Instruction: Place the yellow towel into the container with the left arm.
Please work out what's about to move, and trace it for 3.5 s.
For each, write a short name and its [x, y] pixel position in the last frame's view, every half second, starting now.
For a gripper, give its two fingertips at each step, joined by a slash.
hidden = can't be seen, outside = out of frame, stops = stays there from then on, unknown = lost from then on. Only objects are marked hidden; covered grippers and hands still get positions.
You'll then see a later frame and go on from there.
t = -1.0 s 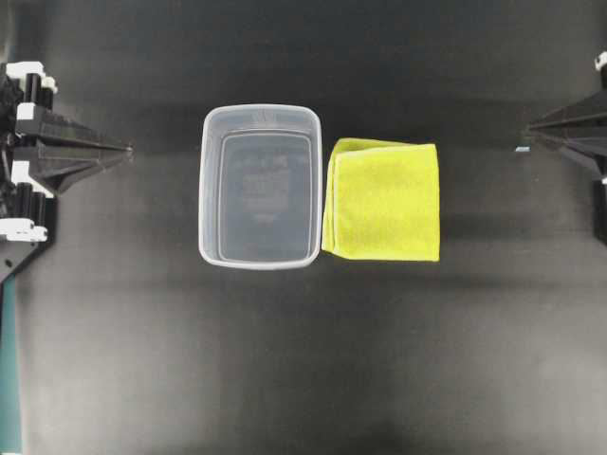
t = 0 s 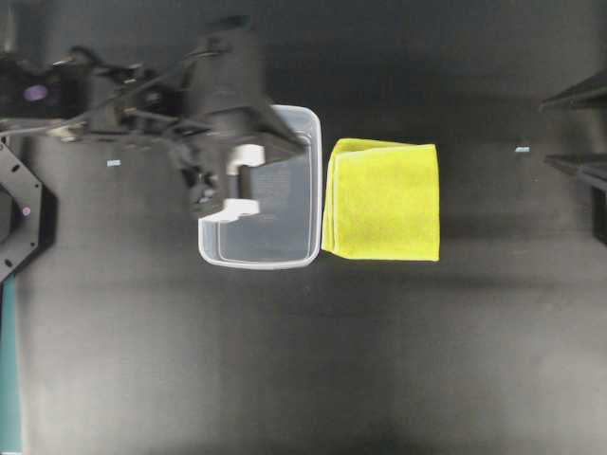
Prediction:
yellow towel: [382, 200] [382, 200] [382, 200] [381, 205] [374, 189] [323, 175] [271, 172] [267, 173]
robot's left gripper: [307, 137]/[308, 149] [372, 116]/[370, 188] [395, 154]/[392, 215] [391, 179]/[388, 226] [405, 180]/[404, 190] [308, 145]/[308, 157] [283, 151]/[283, 162] [276, 138]/[274, 187]
robot's right gripper: [553, 161]/[550, 92] [589, 154]/[585, 80] [594, 151]/[589, 77] [599, 150]/[593, 75] [600, 150]/[595, 74] [604, 148]/[599, 72] outside/[603, 68] outside/[603, 68]

